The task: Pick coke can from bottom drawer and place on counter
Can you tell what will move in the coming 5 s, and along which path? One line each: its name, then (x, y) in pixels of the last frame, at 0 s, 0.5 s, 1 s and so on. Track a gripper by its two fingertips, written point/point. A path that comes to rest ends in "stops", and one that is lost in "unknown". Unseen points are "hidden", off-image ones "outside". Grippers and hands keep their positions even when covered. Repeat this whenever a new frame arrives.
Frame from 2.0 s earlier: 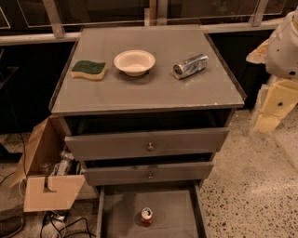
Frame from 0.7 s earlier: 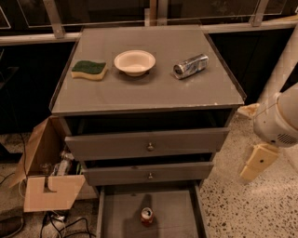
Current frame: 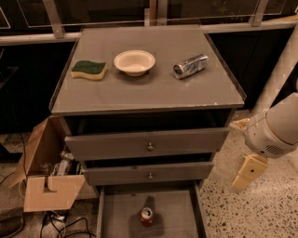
robot gripper: (230, 125)/(233, 192) (227, 138)/(229, 202) (221, 155)/(221, 215) (215, 167)/(215, 223) (212, 172)/(210, 226) (208, 179)/(204, 229) (207, 182)/(202, 231) (206, 185)/(201, 231) (205, 190)/(199, 231) (205, 195)/(199, 233) (203, 197)/(198, 234)

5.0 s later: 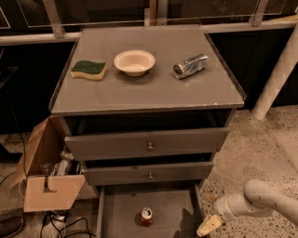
robot gripper: (203, 197)/(198, 234) (202, 200)/(196, 236) (195, 201)/(191, 236) (190, 198)/(185, 234) (187, 198)/(183, 233) (183, 196)/(178, 230) (178, 193)/(173, 227) (176, 193)/(170, 228) (172, 191)/(167, 228) (168, 189)/(165, 227) (163, 187)/(162, 226)

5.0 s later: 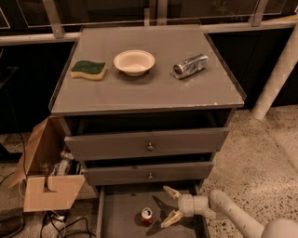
robot gripper: (163, 187)/(162, 226) (162, 187)/(161, 227) (160, 188)/(158, 228) (157, 188)/(156, 229) (156, 187)/(156, 229) (155, 187)/(156, 229) (151, 189)/(153, 230) (149, 193)/(150, 233) (146, 196)/(148, 236) (144, 194)/(146, 233) (142, 200)/(143, 228)

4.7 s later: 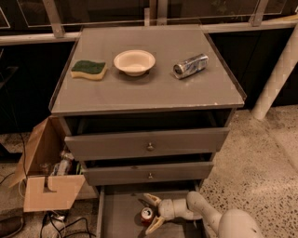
red coke can: (147, 217) (146, 216) (146, 215) (146, 216) (147, 215) (150, 213) (152, 211) (154, 210) (156, 209) (156, 207) (153, 203)
robot gripper: (144, 194)/(146, 233) (141, 202)/(142, 225) (140, 205)/(141, 222) (139, 206)/(140, 222) (140, 205)/(141, 221) (143, 203)/(144, 218) (145, 201)/(146, 216) (147, 199)/(147, 215) (149, 197)/(150, 214) (150, 195)/(150, 213) (145, 191)/(146, 208)

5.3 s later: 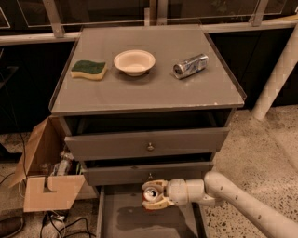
red coke can: (150, 198) (151, 196) (151, 194) (162, 184) (164, 181) (173, 176) (177, 175) (178, 170) (185, 160) (183, 155) (189, 131)
robot gripper: (142, 187)/(143, 205) (142, 184)/(143, 202) (142, 182)/(143, 200) (154, 171)/(154, 190) (156, 168)/(156, 187) (163, 163)/(163, 183) (168, 161)/(168, 182) (168, 157)/(168, 178) (174, 147)/(174, 170) (172, 143)/(173, 165) (177, 116)/(179, 136)

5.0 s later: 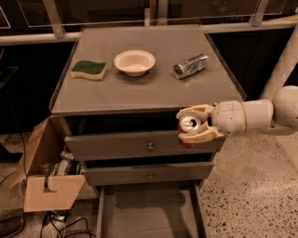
red coke can: (189, 131) (193, 126) (204, 118) (203, 106) (209, 88) (208, 83) (206, 75) (204, 70) (199, 70) stops
robot gripper: (177, 116)/(179, 136) (181, 111)/(183, 132) (192, 101)/(194, 123) (191, 90)/(193, 111) (196, 71)/(198, 92) (196, 66)/(198, 86) (195, 58)/(197, 76) (192, 52)/(196, 69) (187, 53)/(192, 68) stops

